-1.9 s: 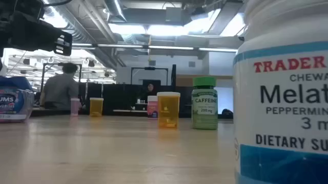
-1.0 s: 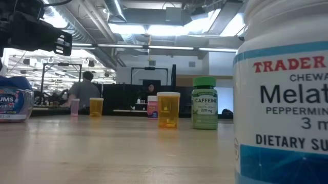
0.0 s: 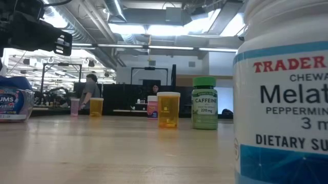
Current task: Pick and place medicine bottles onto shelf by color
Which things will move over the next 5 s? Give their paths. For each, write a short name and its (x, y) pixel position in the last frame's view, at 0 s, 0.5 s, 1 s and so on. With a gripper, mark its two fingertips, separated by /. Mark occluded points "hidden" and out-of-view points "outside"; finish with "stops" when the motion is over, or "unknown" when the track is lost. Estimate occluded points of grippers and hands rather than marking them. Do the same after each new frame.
robot's left gripper: (57, 34)/(57, 34) (57, 34)/(57, 34) (64, 25)/(64, 25) (63, 19)/(63, 19) (53, 18)/(53, 18) (31, 28)/(31, 28) (31, 27)/(31, 27) (33, 29)/(33, 29) (24, 39)/(24, 39) (24, 40)/(24, 40) (26, 41)/(26, 41)
robot's right gripper: (270, 40)/(267, 40) (270, 40)/(267, 40) (270, 40)/(267, 40) (270, 40)/(267, 40) (270, 40)/(267, 40) (264, 37)/(262, 38) (263, 51)/(261, 52) (268, 55)/(266, 56) (272, 56)/(269, 57) stops

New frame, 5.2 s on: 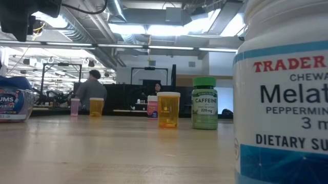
blue Tums bottle: (11, 100) (11, 100) (11, 100) (11, 100) (11, 100) (11, 100) (11, 100) (11, 100) (34, 77) (73, 40) (112, 10)
robot's left gripper: (25, 42)/(25, 42) (24, 45)/(23, 41) (23, 51)/(25, 36) (26, 71)/(26, 62) (21, 82)/(18, 80) (19, 89)/(15, 91) (33, 89)/(28, 93) (18, 94)/(14, 99) (20, 96)/(19, 99) (63, 63)/(65, 60) (118, 5)/outside

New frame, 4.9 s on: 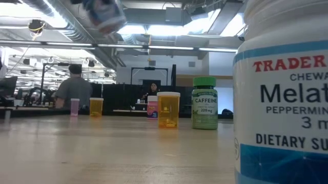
blue Tums bottle: (104, 10) (141, 8) (158, 16) (159, 14) (160, 13) (162, 12) (163, 12) (163, 11) (162, 9) (162, 9) (164, 16)
robot's left gripper: (109, 12)/(112, 3) (145, 12)/(148, 4) (159, 17)/(163, 10) (159, 15)/(163, 7) (159, 15)/(163, 7) (163, 12)/(166, 5) (164, 12)/(166, 5) (163, 9)/(166, 3) (163, 8)/(165, 1) (163, 8)/outside (162, 5)/outside
robot's right gripper: (271, 56)/(268, 57) (270, 53)/(267, 54) (266, 45)/(264, 47) (264, 33)/(254, 42) (253, 29)/(242, 38) (235, 15)/(226, 23) (197, 7)/(191, 16) (171, 9)/(168, 20) (166, 13)/(163, 23) (166, 14)/(163, 22) (168, 20)/(166, 27)

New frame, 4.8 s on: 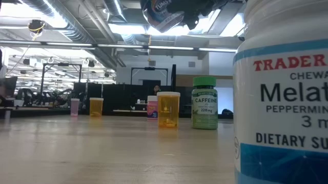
blue Tums bottle: (162, 9) (167, 26) (177, 16) (194, 13) (205, 15) (198, 39) (197, 49) (194, 57) (194, 61) stops
robot's left gripper: (163, 8)/outside outside outside stops
robot's right gripper: (166, 15)/(164, 23) (170, 32)/(170, 37) (181, 15)/(182, 21) (205, 3)/(206, 8) (203, 22)/(206, 26) (195, 42)/(199, 45) (193, 54)/(198, 55) (189, 62)/(195, 64) (189, 66)/(196, 68) (188, 67)/(197, 69) (189, 62)/(198, 64)

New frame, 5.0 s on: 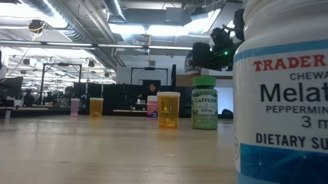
blue Tums bottle: (195, 62) (195, 62) (195, 62) (195, 62) (195, 62) (192, 63) (190, 65) stops
robot's right gripper: (189, 62)/(198, 64) (192, 46)/(201, 48) (192, 40)/(198, 40) (196, 56)/(196, 56) (197, 64)/(197, 64) (197, 67)/(197, 67) (195, 68)/(195, 68) (192, 69)/(192, 69) (190, 65)/(190, 65) stops

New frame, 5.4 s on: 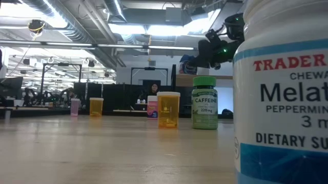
robot's left gripper: outside outside outside outside outside (139, 3)/outside outside outside outside outside outside
robot's right gripper: (185, 61)/(185, 61) (186, 68)/(186, 68) (188, 68)/(188, 68) (184, 73)/(185, 73) (181, 70)/(181, 70) (190, 44)/(190, 44) (219, 29)/(219, 29) outside (229, 1)/(228, 2) outside/(230, 0) outside

